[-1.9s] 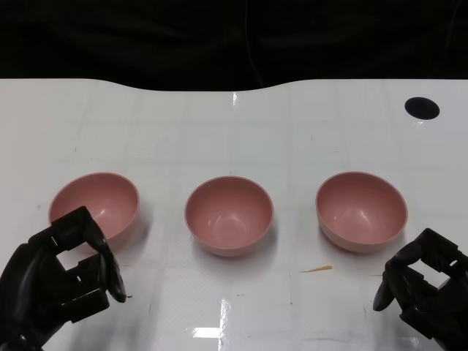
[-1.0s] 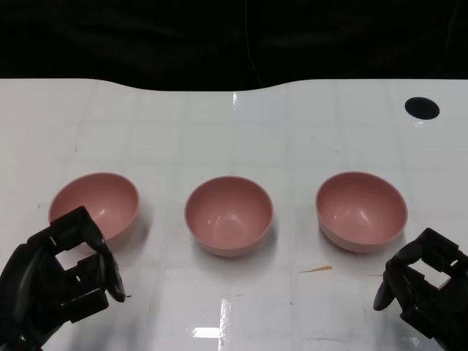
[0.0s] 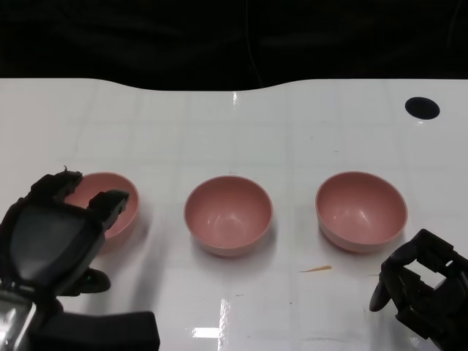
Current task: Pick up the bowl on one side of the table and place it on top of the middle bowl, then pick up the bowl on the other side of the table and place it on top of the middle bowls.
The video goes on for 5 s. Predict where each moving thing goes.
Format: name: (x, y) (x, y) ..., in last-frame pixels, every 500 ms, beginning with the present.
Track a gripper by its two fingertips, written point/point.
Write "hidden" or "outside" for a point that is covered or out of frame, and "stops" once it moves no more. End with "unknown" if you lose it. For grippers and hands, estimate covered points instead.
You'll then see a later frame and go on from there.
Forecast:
pink bowl: (94, 212) (94, 212) (96, 211) (105, 200) (115, 190) (138, 183) (170, 177) (202, 172) (220, 179) (224, 187) (221, 193)
left gripper: (110, 284)/(127, 199) (112, 270)/(132, 201) (109, 261)/(124, 203) (115, 247)/(130, 193) (121, 232)/(136, 183) (137, 225)/(157, 179) (160, 221)/(190, 178) (183, 218)/(222, 178) (199, 225)/(240, 185) (203, 233)/(245, 192) (203, 238)/(244, 196)
right gripper: (383, 272)/(372, 310) (380, 273)/(369, 312) (379, 273)/(368, 313) (379, 273)/(368, 313) (379, 273)/(368, 312) (379, 273)/(369, 312) (379, 273)/(369, 311) (379, 273)/(369, 310) (376, 272)/(366, 310) (373, 273)/(362, 312) (369, 275)/(359, 314)

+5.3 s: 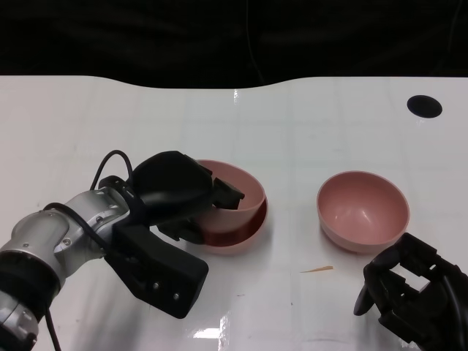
left gripper: (203, 241)/(244, 197) (211, 241)/(250, 200) (214, 240)/(252, 194) (218, 242)/(253, 186) (219, 246)/(252, 183) (221, 248)/(252, 184) (223, 254)/(251, 186) (224, 264)/(251, 193) (218, 258)/(247, 191) (168, 277)/(185, 260) (118, 296)/(124, 329)
right gripper: (367, 275)/(357, 314) (368, 276)/(358, 316) (369, 275)/(358, 315) (369, 274)/(358, 314) (371, 274)/(360, 314) (373, 273)/(362, 313) (374, 273)/(363, 313) (374, 273)/(363, 312) (376, 273)/(365, 306) (375, 272)/(360, 272) (374, 271)/(356, 239)

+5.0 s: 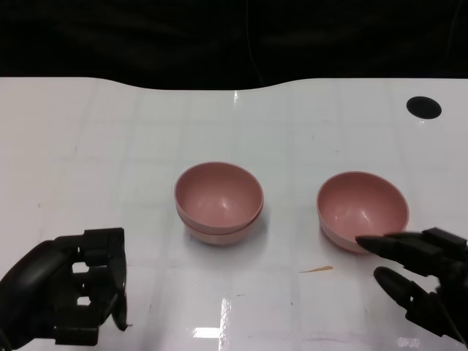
pink bowl: (362, 212) (362, 212) (362, 215) (361, 216) (360, 216) (360, 216) (361, 216) (362, 216) (362, 216) (366, 210) (362, 191)
left gripper: (118, 296)/(124, 329) (119, 310)/(124, 327) (124, 312)/(133, 295) (125, 309)/(136, 293) (126, 309)/(137, 293) (126, 309)/(137, 293) (127, 310)/(139, 293) stops
right gripper: (374, 271)/(356, 239) (360, 252)/(346, 180) (351, 247)/(337, 186) (353, 251)/(337, 192) (357, 262)/(336, 200) (359, 276)/(333, 211) (352, 278)/(328, 216) (346, 280)/(323, 222) (350, 279)/(328, 230) (353, 261)/(337, 222) (350, 238)/(338, 194)

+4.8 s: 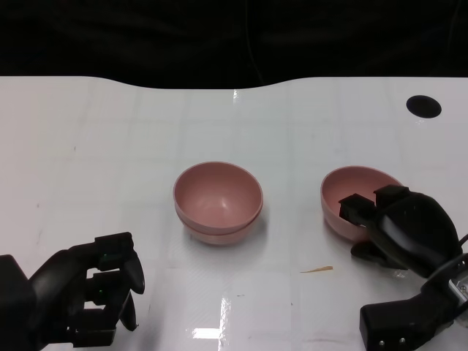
pink bowl: (366, 205) (357, 170) (300, 163) (227, 151) (207, 162) (217, 174) (220, 182) (218, 185) (217, 189) stops
left gripper: (129, 311)/(141, 293) (129, 311)/(141, 292) (129, 311)/(142, 292) (132, 312)/(146, 293) (135, 311)/(148, 292) (135, 311)/(148, 293) (137, 312)/(150, 294) (140, 313)/(153, 296) (142, 314)/(156, 297) stops
right gripper: (351, 252)/(340, 209) (348, 219)/(336, 172) (303, 216)/(282, 165) (246, 206)/(215, 159) (228, 217)/(194, 170) (235, 227)/(203, 180) (237, 233)/(205, 187) (235, 236)/(202, 193) (233, 240)/(199, 197) (236, 249)/(197, 197) (239, 257)/(195, 197)

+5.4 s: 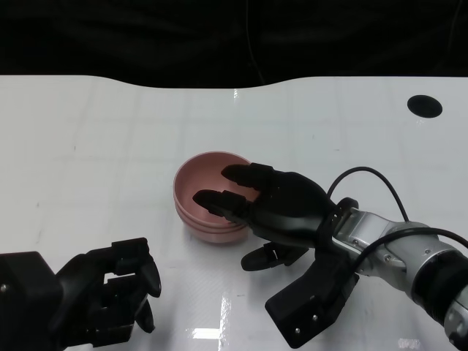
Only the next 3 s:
left gripper: (144, 312)/(157, 297) (144, 313)/(157, 297) (143, 312)/(156, 295) (140, 309)/(153, 292) (133, 298)/(144, 296) (121, 279)/(131, 306) (119, 276)/(128, 305)
right gripper: (241, 264)/(193, 197) (246, 266)/(196, 195) (262, 236)/(219, 156) (302, 218)/(273, 169) (353, 227)/(339, 226) (402, 263)/(398, 306) (399, 265)/(398, 305)

